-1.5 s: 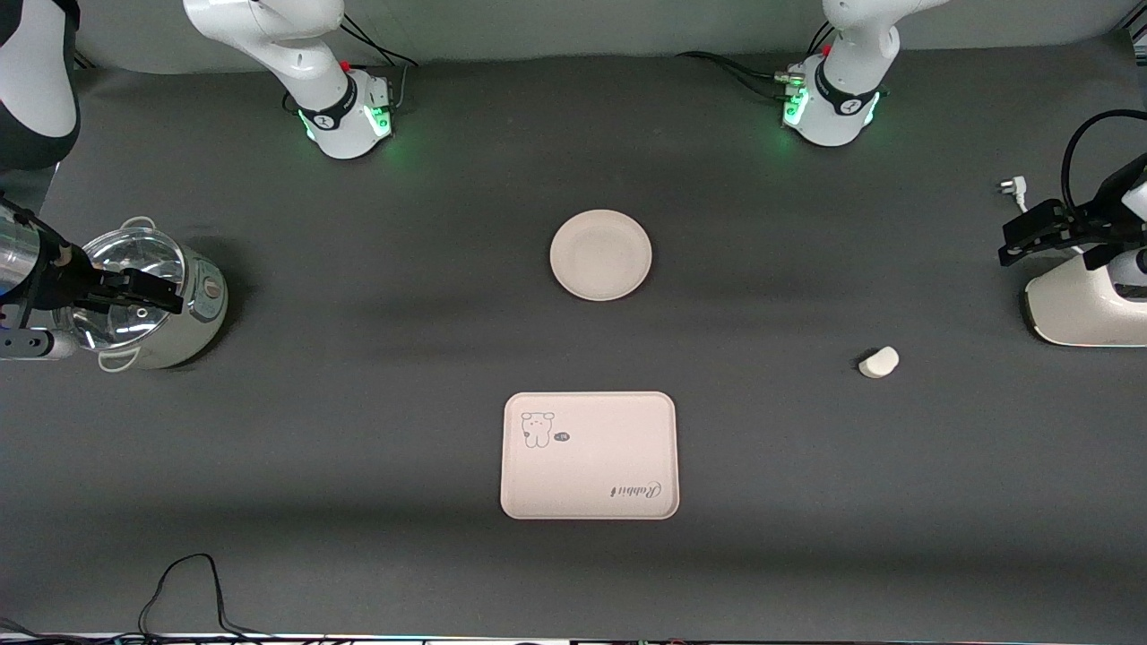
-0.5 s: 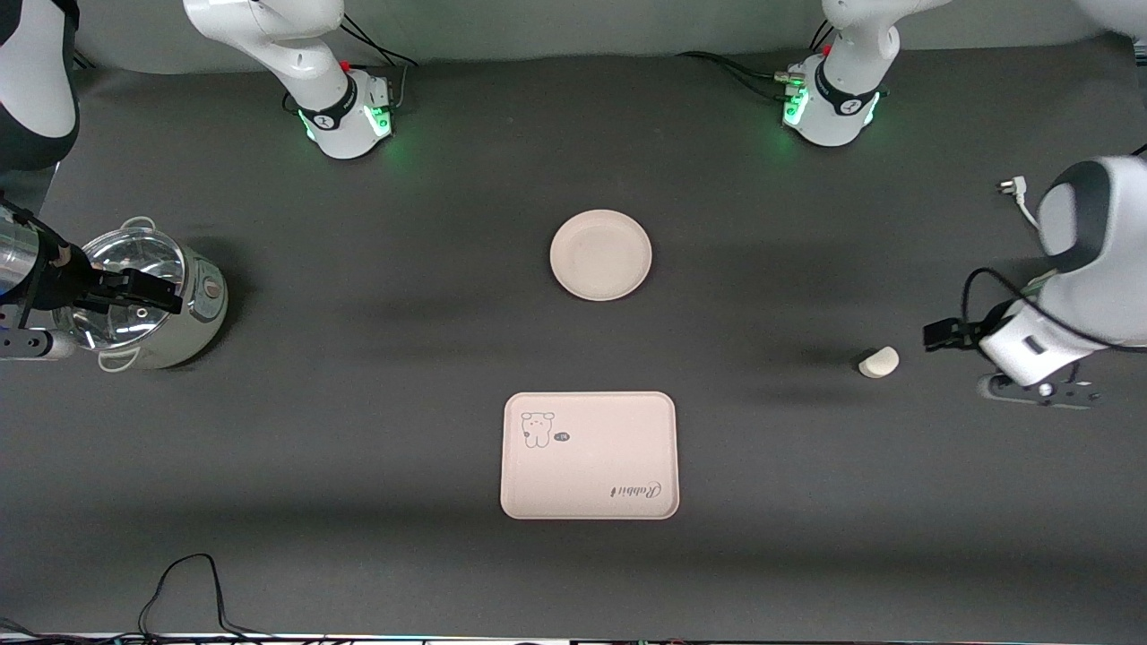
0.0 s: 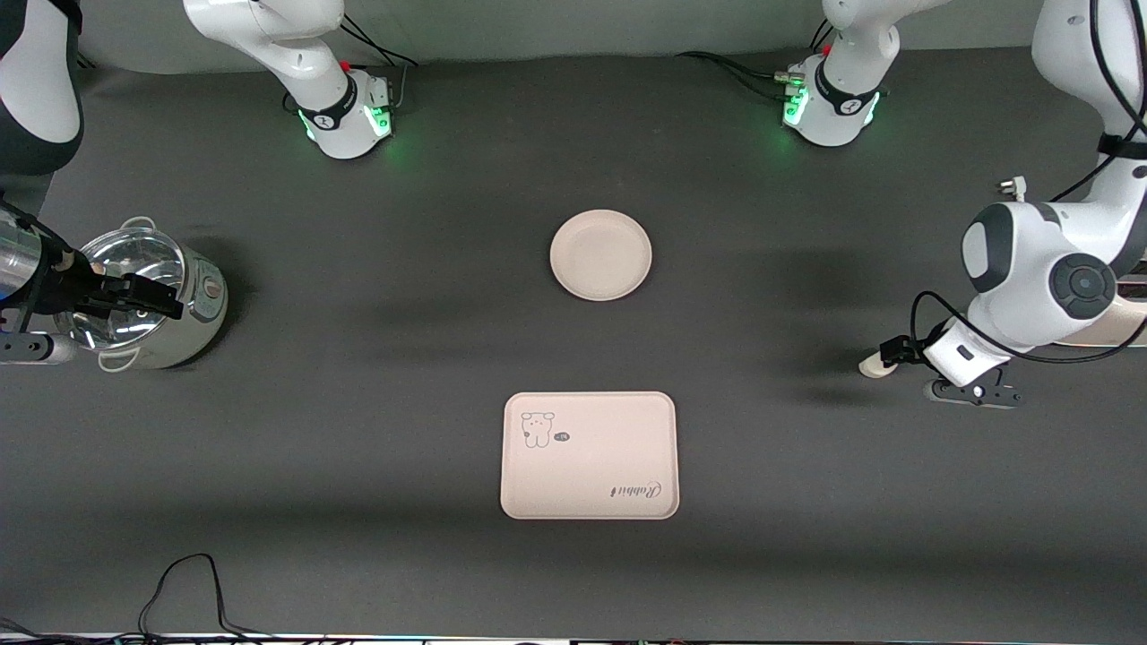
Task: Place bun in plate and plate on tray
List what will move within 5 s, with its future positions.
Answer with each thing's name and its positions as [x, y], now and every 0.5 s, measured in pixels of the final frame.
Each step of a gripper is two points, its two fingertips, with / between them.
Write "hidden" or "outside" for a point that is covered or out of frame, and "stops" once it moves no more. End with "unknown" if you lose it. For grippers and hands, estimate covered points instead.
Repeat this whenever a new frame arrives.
small white bun: [878, 362] [878, 364] [878, 365] [813, 316] [740, 262] hidden hidden hidden hidden hidden [631, 256]
robot's left gripper: [887, 360]/[939, 366] [865, 353]/[911, 356] [872, 355]/[889, 356] [866, 332]/[871, 333] [734, 249]/[739, 249] [633, 232]/[637, 232] [608, 243]/[612, 242] [595, 248]/[630, 241] [589, 248]/[633, 239] [608, 274]/[655, 265] [728, 324]/[789, 317]
robot's right gripper: [111, 311]/[178, 312] [112, 311]/[178, 312] [113, 311]/[179, 312] [114, 311]/[180, 312] [115, 311]/[180, 311] [115, 311]/[181, 311] [115, 311]/[181, 311] [115, 311]/[181, 311] [115, 310]/[181, 311] [120, 307]/[185, 307] [247, 264]/[309, 264]

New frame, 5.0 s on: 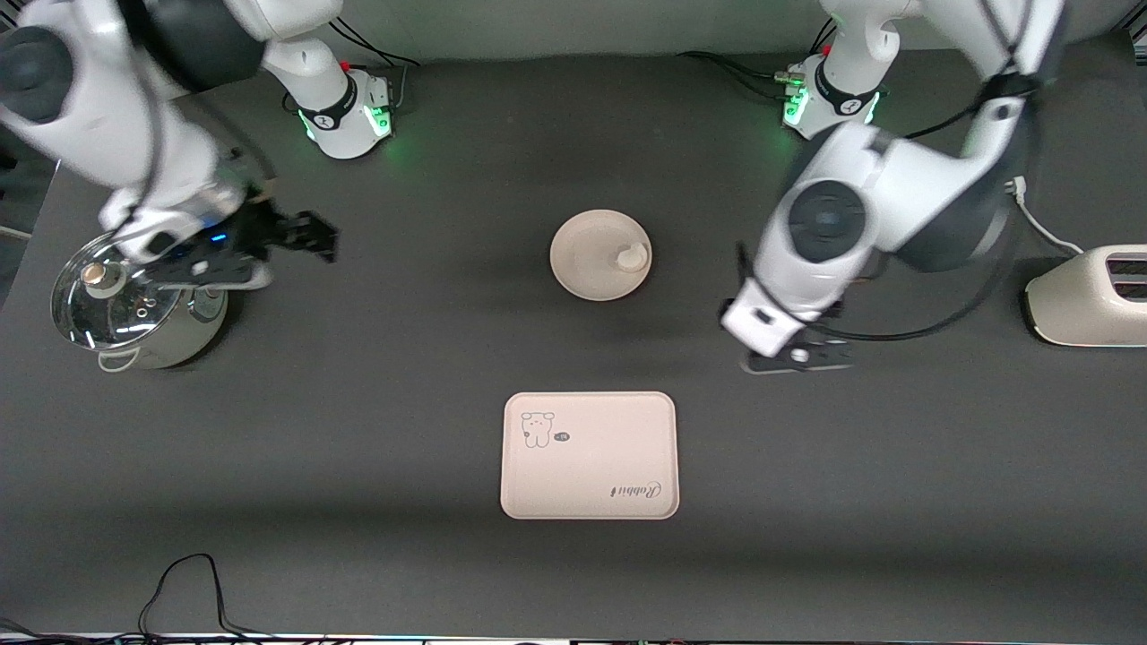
small white bun: [631, 256] [631, 256] [631, 256] [631, 256] [631, 256] [631, 256] [631, 256] [631, 256] [621, 283] [632, 268] [612, 275]
round cream plate: [600, 254] [600, 254] [600, 254] [600, 254] [600, 254] [600, 254] [600, 254] [602, 256] [605, 260] [621, 237] [599, 240]
robot's left gripper: [738, 325]/[799, 319] [906, 302]/[977, 301] [948, 295]/[1019, 293] [973, 288]/[1041, 283] [987, 279]/[1058, 273] [990, 280]/[1063, 274] [994, 280]/[1067, 274] [980, 281]/[1056, 276] stops
robot's right gripper: [260, 260]/[321, 260] [484, 181]/[542, 184] [546, 192]/[603, 193] [522, 233]/[570, 226] [519, 261]/[561, 253] [519, 267]/[559, 261] [529, 261]/[567, 255] [547, 262]/[557, 261] [554, 262]/[556, 262] [570, 244]/[572, 244] [531, 257]/[533, 256]

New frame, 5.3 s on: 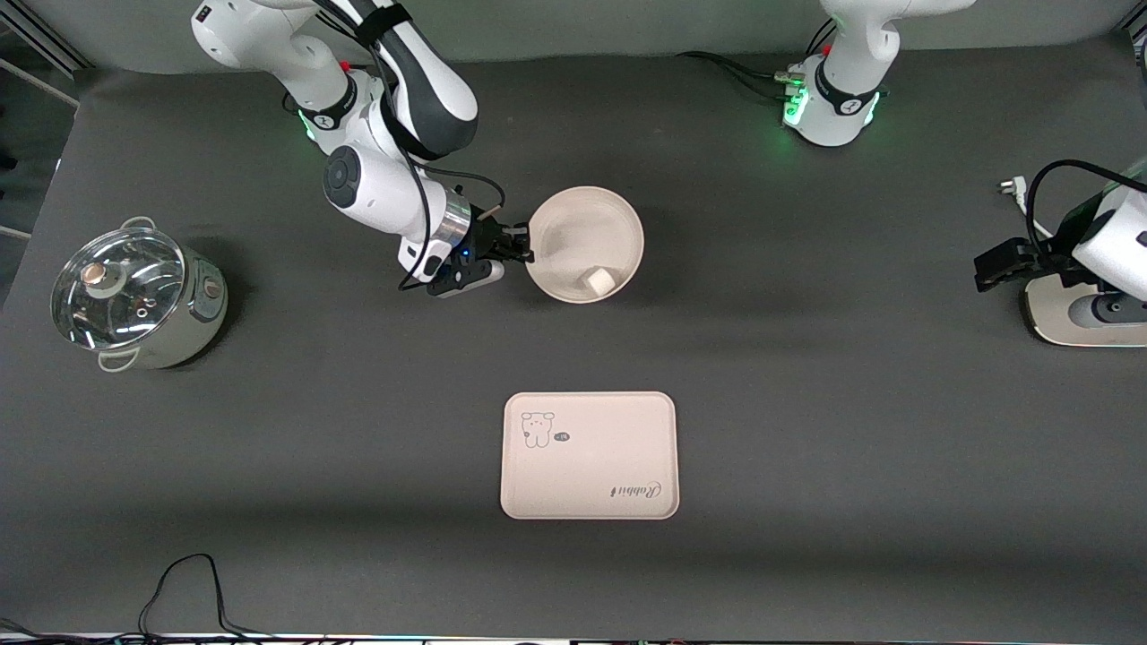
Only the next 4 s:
small white bun: [599, 281] [599, 361] [600, 437] [597, 477] stops
round cream plate: [584, 244] [586, 320] [588, 392] [587, 434] [585, 443] stops
robot's right gripper: [528, 259]/[530, 258] [527, 321]/[528, 321] [518, 413]/[519, 413] [532, 440]/[534, 440] [529, 448]/[530, 448] [523, 448]/[544, 448] [482, 443]/[529, 440] [319, 339]/[378, 335] [122, 268]/[193, 261]

